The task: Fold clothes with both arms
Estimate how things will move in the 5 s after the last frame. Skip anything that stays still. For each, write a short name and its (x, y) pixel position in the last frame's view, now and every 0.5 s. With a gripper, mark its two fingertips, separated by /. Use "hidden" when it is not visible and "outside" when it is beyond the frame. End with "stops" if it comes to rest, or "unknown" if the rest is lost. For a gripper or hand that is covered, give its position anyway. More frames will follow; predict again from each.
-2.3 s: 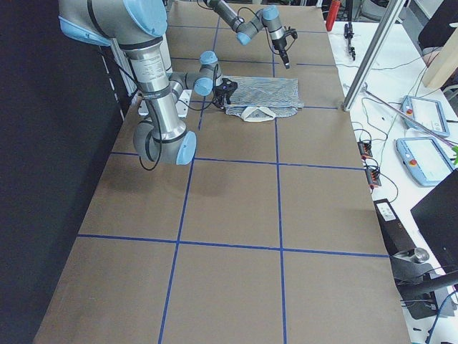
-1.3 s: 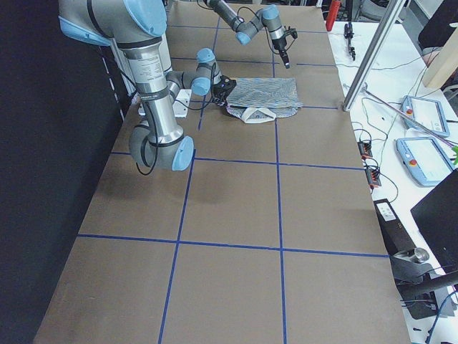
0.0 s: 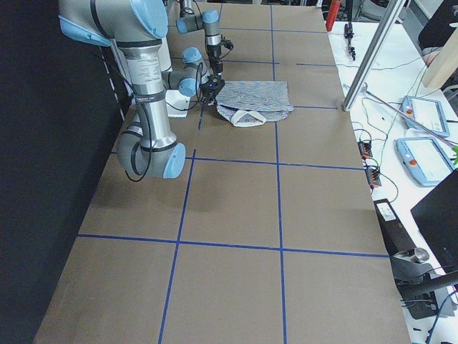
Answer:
robot's left gripper: (217, 77)/(221, 79) (212, 80)/(215, 83) (211, 81)/(213, 84) (209, 82)/(211, 84) (208, 82)/(210, 85) (209, 81)/(209, 81) (207, 66)/(207, 66) (239, 61)/(239, 61) (263, 71)/(263, 71) (280, 71)/(281, 72) (279, 71)/(281, 73)
robot's right gripper: (216, 104)/(216, 104) (216, 103)/(216, 103) (216, 103)/(216, 103) (216, 102)/(216, 102) (216, 102)/(216, 102) (215, 103)/(215, 103) (209, 96)/(208, 96) (235, 90)/(235, 91) (267, 98)/(267, 98) (297, 100)/(291, 107) (300, 98)/(291, 110)

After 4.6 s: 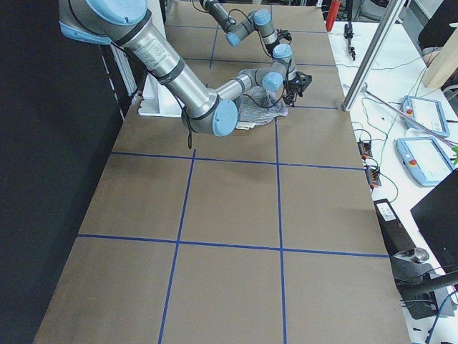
robot's left gripper: (282, 70)/(284, 71) (275, 74)/(275, 75) (264, 86)/(264, 86) (272, 93)/(272, 93) (291, 84)/(291, 84) (295, 62)/(295, 62) (298, 27)/(298, 27) outside outside outside (259, 0)/(256, 7)
robot's right gripper: (301, 97)/(293, 107) (299, 99)/(290, 111) (296, 97)/(287, 110) (294, 98)/(286, 112) (292, 99)/(284, 112) (295, 117)/(288, 132) (302, 157)/(301, 174) (305, 184)/(309, 205) (282, 209)/(287, 232) (274, 217)/(279, 241) (273, 219)/(278, 243)

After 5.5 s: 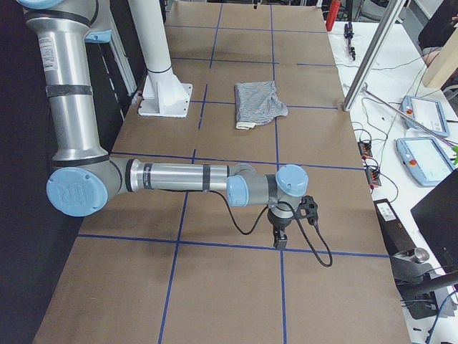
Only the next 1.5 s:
robot's left gripper: (258, 4)/(255, 10) outside/(253, 6) outside outside
robot's right gripper: (272, 221)/(276, 245) (270, 225)/(273, 249) (268, 229)/(271, 253) (266, 225)/(268, 250)

